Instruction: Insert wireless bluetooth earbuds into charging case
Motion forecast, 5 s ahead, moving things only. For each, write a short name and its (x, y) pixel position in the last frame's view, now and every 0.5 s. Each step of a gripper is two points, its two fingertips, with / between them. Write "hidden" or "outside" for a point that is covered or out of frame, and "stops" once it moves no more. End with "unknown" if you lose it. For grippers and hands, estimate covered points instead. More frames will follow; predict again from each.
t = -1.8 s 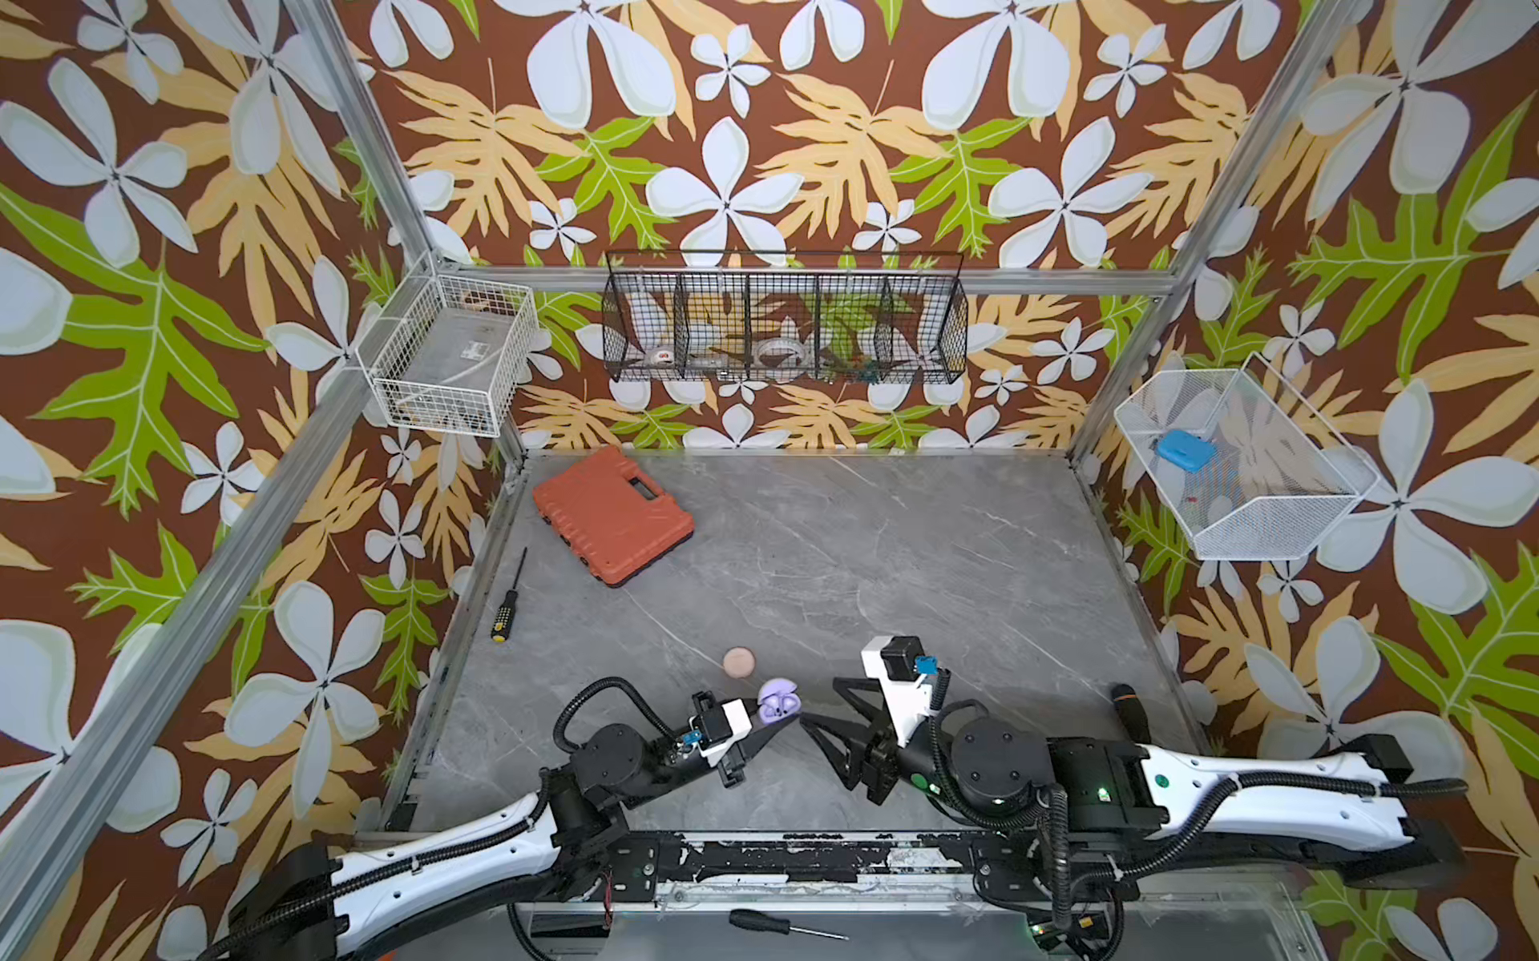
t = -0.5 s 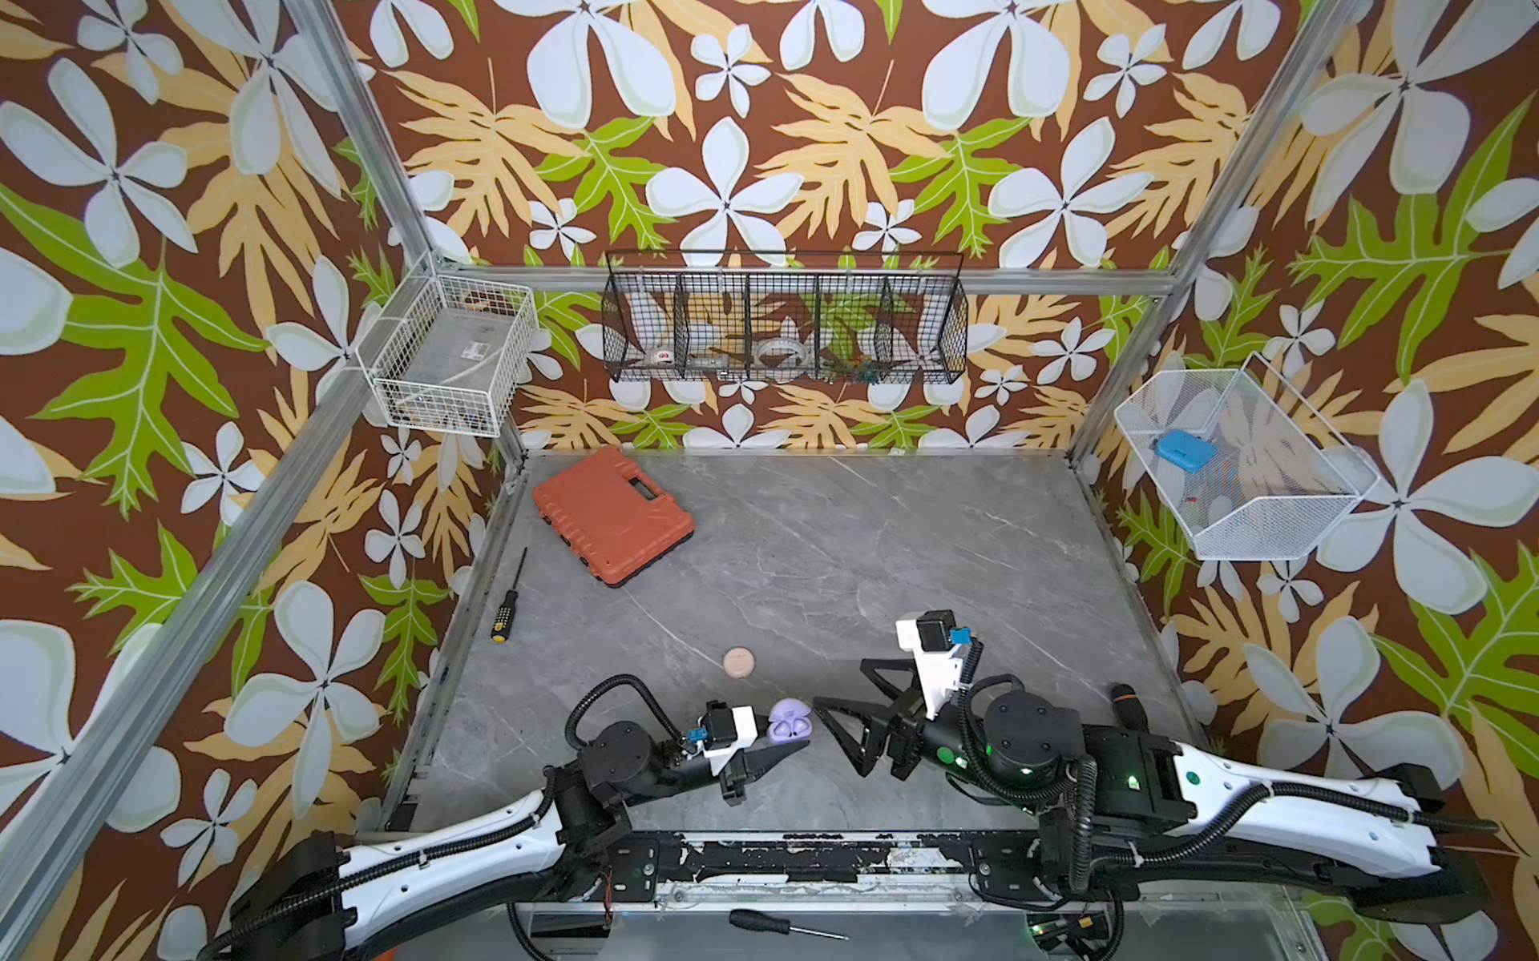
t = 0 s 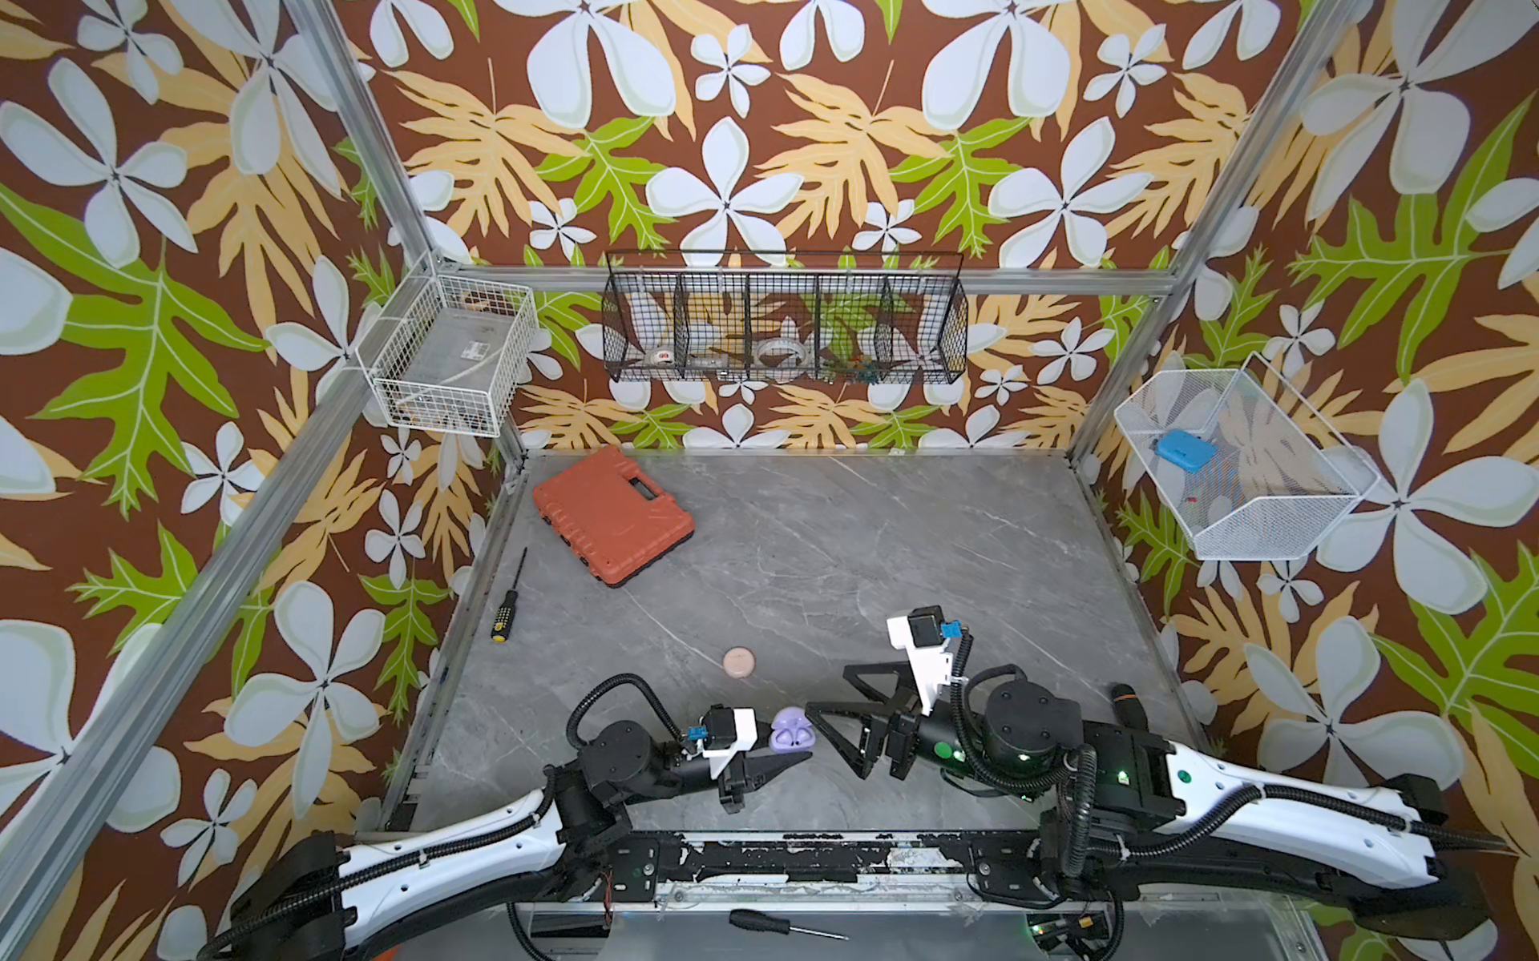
purple earbud charging case: (791, 730) (791, 733) (791, 731) (791, 730) (791, 729) (791, 728) (791, 731) (791, 736) (793, 732) (801, 715) (815, 688)
robot's left gripper: (806, 732)/(810, 750) (807, 736)/(810, 754) (807, 736)/(810, 754) (807, 735)/(810, 752) (807, 733)/(810, 750) (806, 733)/(810, 750) (806, 732)/(810, 750) (806, 732)/(810, 750) (806, 728)/(810, 745) (820, 708)/(823, 725) (834, 686)/(840, 694)
robot's right gripper: (806, 708)/(842, 673) (787, 725)/(818, 688) (776, 741)/(805, 702) (775, 748)/(800, 707) (780, 749)/(803, 707) (789, 740)/(813, 698) (778, 752)/(803, 709) (778, 764)/(796, 719) (809, 741)/(823, 693) (846, 695)/(883, 662) (874, 689)/(917, 662)

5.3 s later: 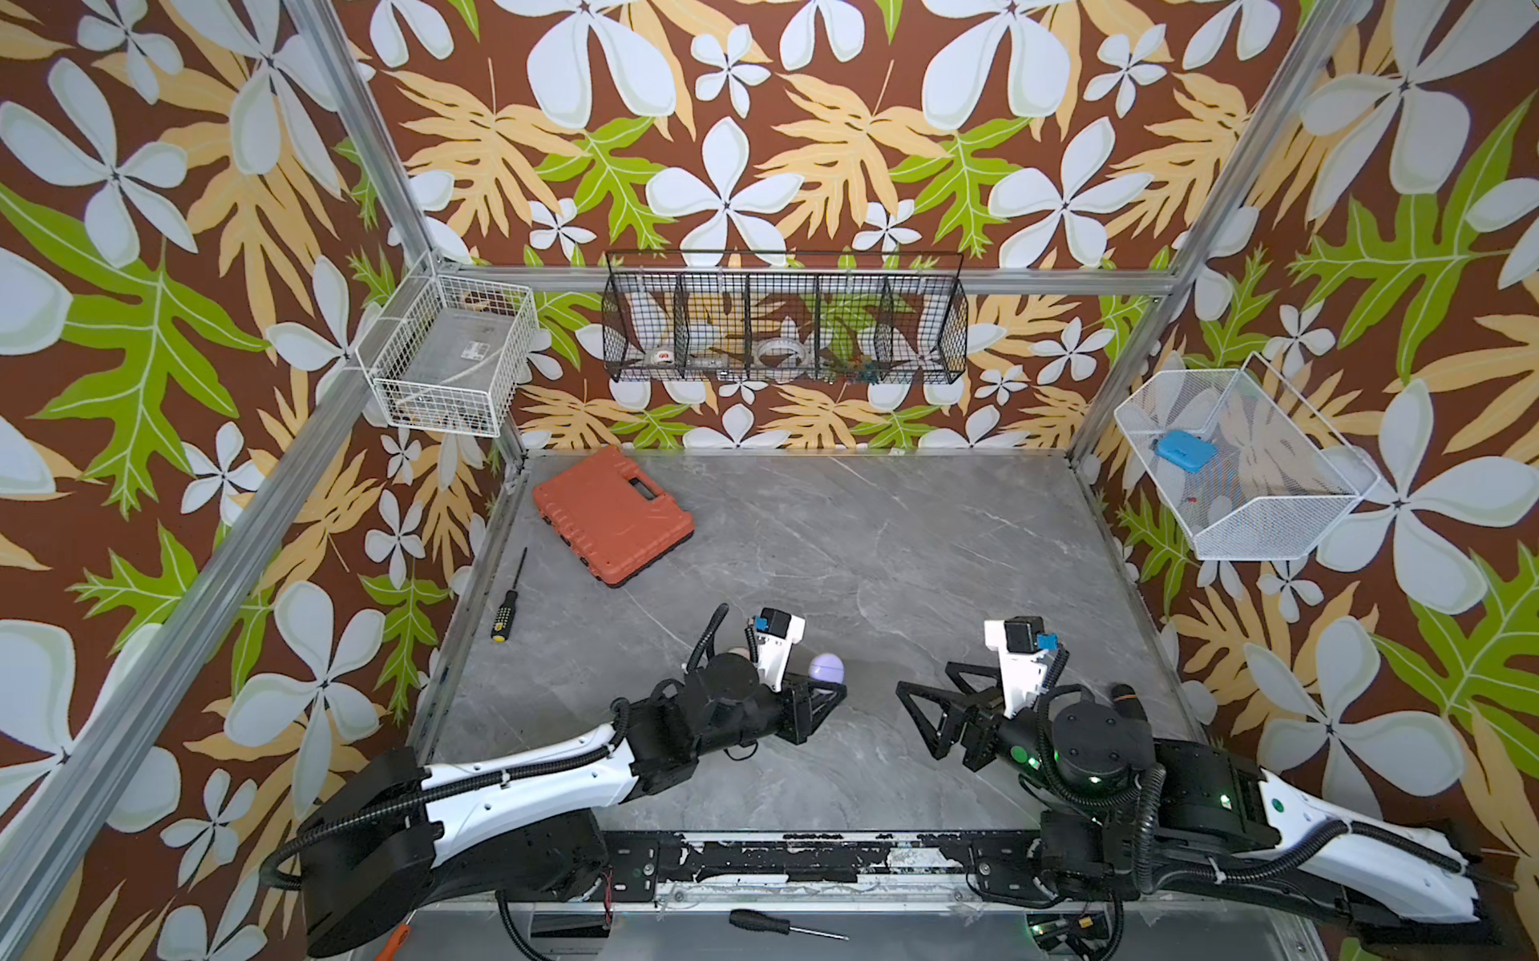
robot's left gripper: (835, 687)/(844, 690) (822, 681)/(833, 681) (808, 679)/(819, 678) (812, 681)/(823, 680) (813, 692)/(825, 690) (814, 690)/(826, 688) (813, 691)/(828, 688) (802, 698)/(818, 695) (798, 699)/(820, 696) (779, 700)/(807, 698) (744, 609)/(806, 615)

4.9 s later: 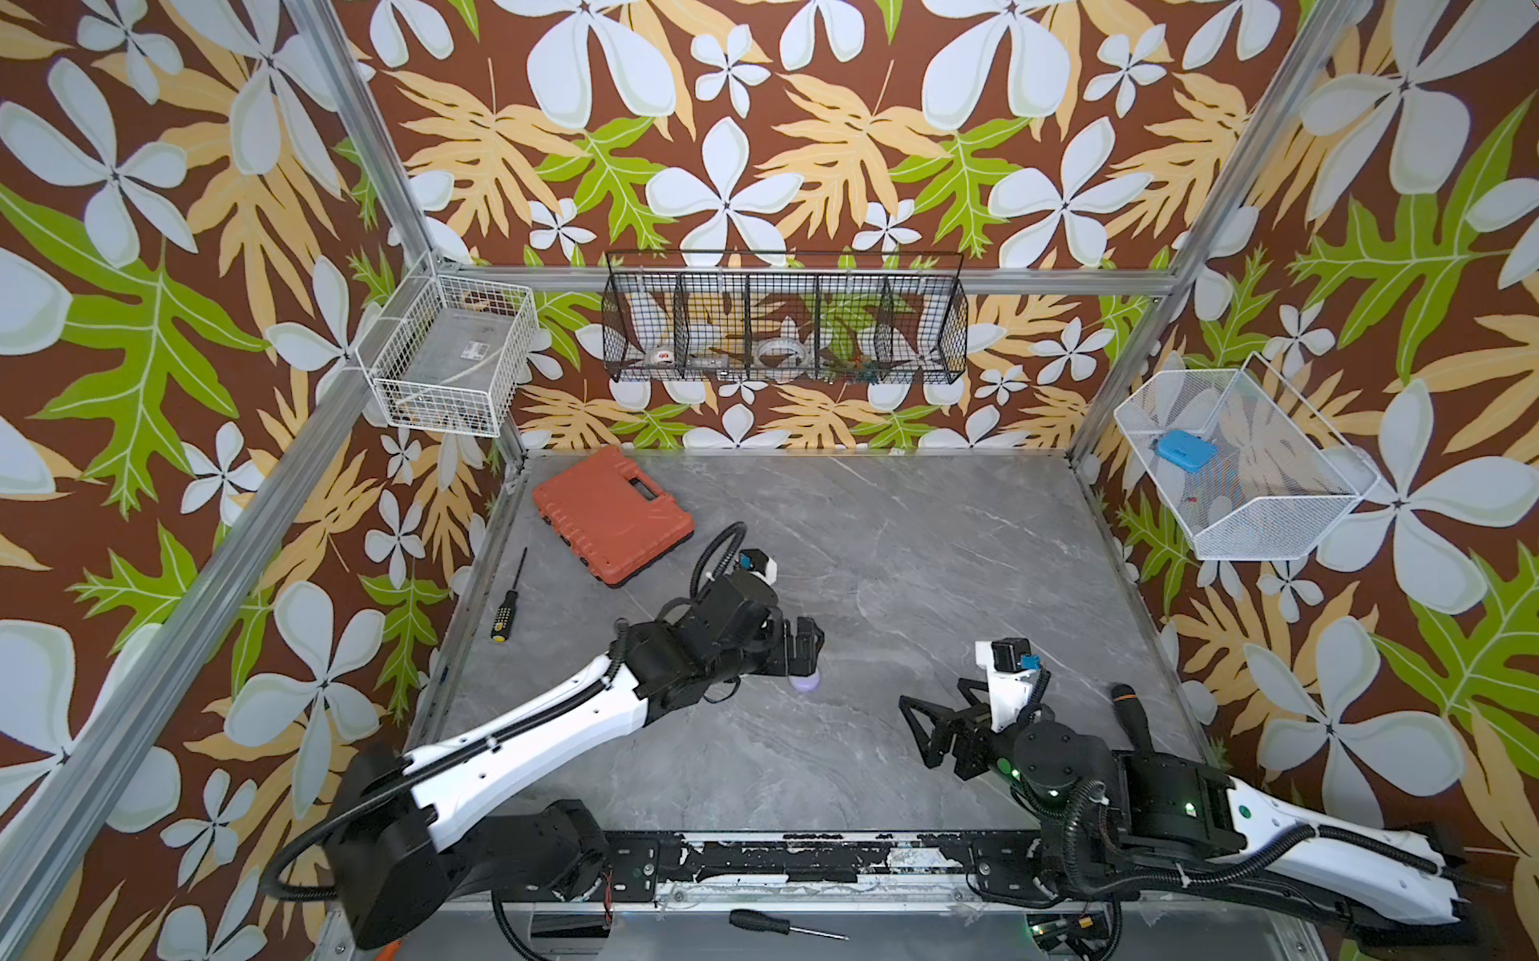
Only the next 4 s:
robot's left gripper: (760, 634)/(820, 638) (644, 581)/(708, 577) (577, 607)/(641, 589) (555, 611)/(618, 591) (569, 600)/(631, 588) (577, 590)/(637, 583) (566, 596)/(626, 583) stops
robot's right gripper: (899, 701)/(954, 684) (908, 612)/(970, 619) (965, 573)/(1026, 594) (1006, 577)/(1071, 600) (1016, 578)/(1082, 603) (1018, 578)/(1085, 604) (1022, 596)/(1088, 619) (1009, 585)/(1074, 600) (1005, 584)/(1070, 597)

